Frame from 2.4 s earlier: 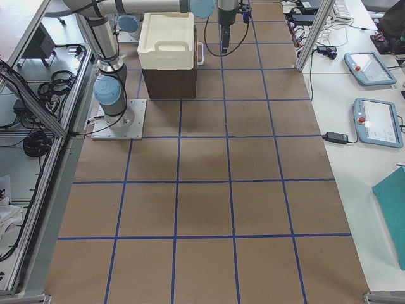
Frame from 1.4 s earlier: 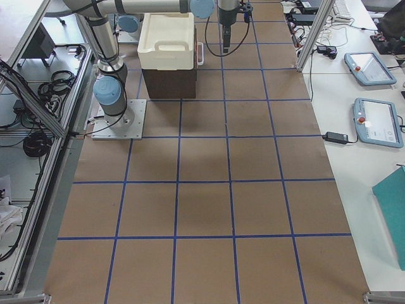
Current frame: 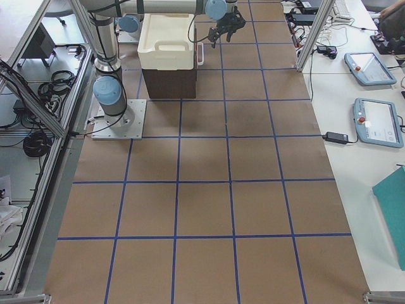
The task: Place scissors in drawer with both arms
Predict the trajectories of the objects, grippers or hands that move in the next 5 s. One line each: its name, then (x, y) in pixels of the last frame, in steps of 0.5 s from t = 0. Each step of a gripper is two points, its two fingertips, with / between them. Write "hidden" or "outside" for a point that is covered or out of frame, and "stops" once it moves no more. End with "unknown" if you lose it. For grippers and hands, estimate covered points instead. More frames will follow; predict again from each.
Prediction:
robot's left gripper: outside outside outside outside outside (229, 5)/(217, 5) (230, 9)/(218, 7) (228, 9)/(216, 8) (229, 11)/(218, 10) stops
robot's right gripper: (228, 42)/(214, 48) (225, 43)/(210, 46) (223, 47)/(209, 48) (222, 51)/(208, 50) (220, 52)/(206, 51) (218, 54)/(204, 52) (218, 55)/(203, 53) (215, 57)/(201, 53) stops

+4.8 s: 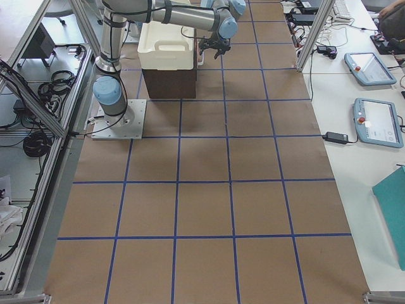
wooden drawer with white handle: (183, 57) (183, 57) (183, 57) (185, 57) (186, 57) (188, 57) (190, 57) (193, 57) (195, 57) (197, 57) (200, 57)
robot's left gripper: (229, 11)/(219, 11) (226, 12)/(222, 12) (227, 11)/(222, 11) (229, 7)/(224, 7) outside outside outside outside stops
robot's right gripper: (214, 58)/(200, 54) (214, 59)/(200, 55) (214, 60)/(200, 56) (215, 60)/(201, 57) (218, 59)/(204, 56) (220, 58)/(206, 56) (221, 58)/(208, 57) (225, 57)/(211, 57) (228, 57)/(214, 57) (230, 57)/(217, 57) (233, 57)/(220, 58)

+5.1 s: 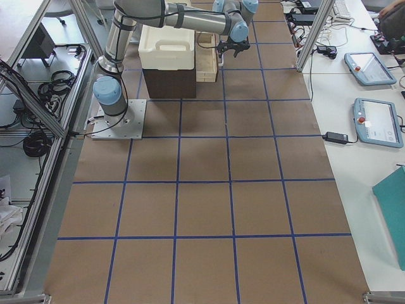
wooden drawer with white handle: (201, 57) (203, 57) (205, 58) (206, 58) (208, 58) (209, 58) stops
robot's right gripper: (234, 57)/(220, 57) (235, 57)/(221, 58) (237, 57)/(223, 59) (239, 57)/(226, 59) (241, 59)/(228, 61) (242, 59)/(229, 61) (243, 59)/(230, 62) (243, 59)/(230, 61) (244, 58)/(231, 61) (244, 58)/(231, 61) (244, 52)/(232, 57)

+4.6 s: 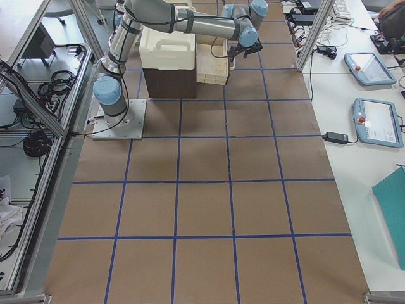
orange-handled scissors: hidden hidden hidden hidden hidden hidden (216, 39) (213, 44) (211, 47) (209, 50) (208, 53)
robot's left gripper: outside outside outside/(218, 0) (222, 6)/(216, 6) (219, 17)/(212, 17) (220, 32)/(214, 32) (218, 44)/(211, 43) (215, 47)/(208, 47) (213, 49)/(207, 49) (211, 50)/(205, 49) (210, 51)/(204, 50)
robot's right gripper: (244, 58)/(231, 61) (244, 50)/(233, 56) (246, 43)/(240, 54) (245, 47)/(245, 59) (239, 46)/(241, 57) (238, 50)/(242, 62) (237, 43)/(240, 56) (234, 39)/(236, 52) (233, 36)/(235, 49) (231, 34)/(232, 46) (228, 33)/(230, 45)

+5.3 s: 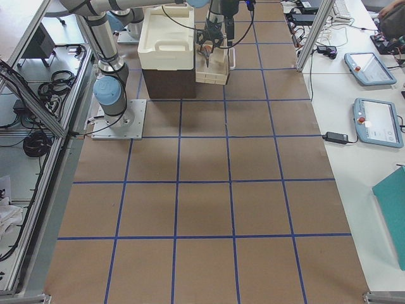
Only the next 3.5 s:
robot's left gripper: (210, 52)/(203, 51) (214, 50)/(200, 48) (222, 37)/(207, 37) (231, 13)/(218, 17) outside/(226, 2) outside outside outside

